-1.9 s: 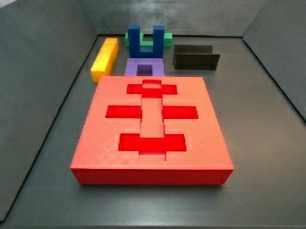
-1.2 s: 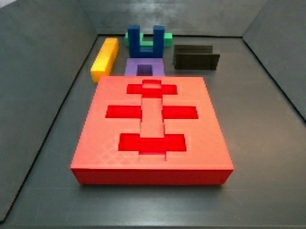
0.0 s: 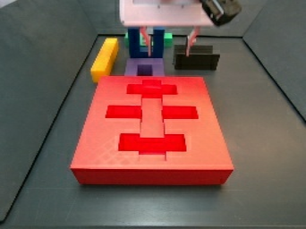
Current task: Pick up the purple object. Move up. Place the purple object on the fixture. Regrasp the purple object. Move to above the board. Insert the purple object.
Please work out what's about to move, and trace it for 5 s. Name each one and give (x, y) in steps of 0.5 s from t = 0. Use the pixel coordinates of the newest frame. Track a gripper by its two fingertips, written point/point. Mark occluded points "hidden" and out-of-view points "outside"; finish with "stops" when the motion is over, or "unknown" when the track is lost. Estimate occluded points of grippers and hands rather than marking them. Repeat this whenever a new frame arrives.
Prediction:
purple U-shaped block: (145, 71) (145, 71) (145, 71) (145, 71) (145, 71) (147, 71) (144, 70) (144, 64) (145, 54) (152, 42) (163, 29)
gripper: (186, 52)/(151, 53) (183, 73)/(150, 73) (181, 74)/(149, 73) (178, 79)/(147, 79) (171, 80)/(151, 80) (167, 81)/(153, 80) (164, 80)/(150, 79) (165, 79)/(151, 79) (167, 62)/(152, 62) (177, 52)/(161, 53) (187, 28)/(169, 30)

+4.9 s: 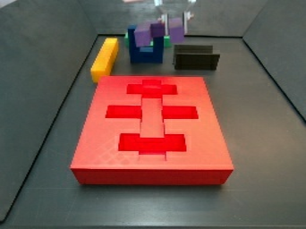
purple U-shaped block: (159, 31) (178, 20) (197, 8) (204, 2) (205, 2) (211, 3) (214, 4) (219, 15) (218, 29) (211, 40) (205, 46)
gripper: (184, 33)/(167, 35) (205, 9)/(186, 12) outside outside outside outside outside (248, 5)/(231, 7) (243, 22)/(228, 24) (236, 36)/(221, 37) (228, 39)/(213, 39)

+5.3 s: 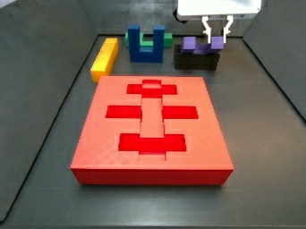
gripper: (224, 42)/(209, 43) (223, 40)/(209, 41) (223, 40)/(209, 41) (234, 26)/(202, 28) outside outside (244, 2)/outside (244, 4)/(214, 2) (245, 9)/(215, 15) (251, 22)/(217, 32) (259, 24)/(221, 29)

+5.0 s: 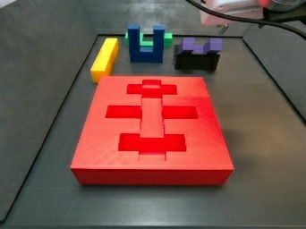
purple U-shaped block: (200, 48) (200, 48) (200, 48) (200, 48) (200, 48) (200, 48) (201, 48) (201, 46) (203, 43) (208, 25) hidden
gripper: (259, 24)/(221, 29) (257, 26)/(221, 30) (243, 33)/(210, 35) (234, 36)/(201, 38) (236, 41)/(205, 43) (233, 46)/(202, 47) (223, 45)/(210, 46) (223, 44)/(209, 45) (224, 44)/(210, 45) (231, 22)/(216, 24) outside

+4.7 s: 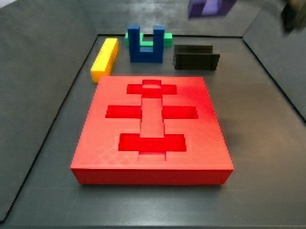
purple U-shaped block: (212, 4) hidden hidden hidden hidden (148, 9) (156, 34) (153, 72) (147, 93) (145, 105) (144, 118)
gripper: outside outside outside outside outside outside (201, 9)/(172, 9) (194, 52)/(165, 54) (182, 90)/(153, 92) (174, 106)/(144, 109) (182, 104)/(152, 107)

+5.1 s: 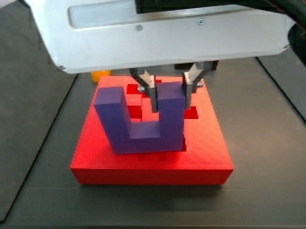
purple U-shaped block: (143, 120) (148, 120) (153, 121) (157, 121) (158, 120) (159, 120) (161, 118) (155, 119) (150, 120) stops
gripper: (185, 103)/(155, 105) (192, 106)/(162, 107) (200, 106)/(170, 106) (199, 109)/(169, 110) (200, 109)/(170, 110) (201, 108)/(171, 108) (203, 106)/(173, 107) (198, 108)/(169, 109) (189, 107)/(160, 109) stops

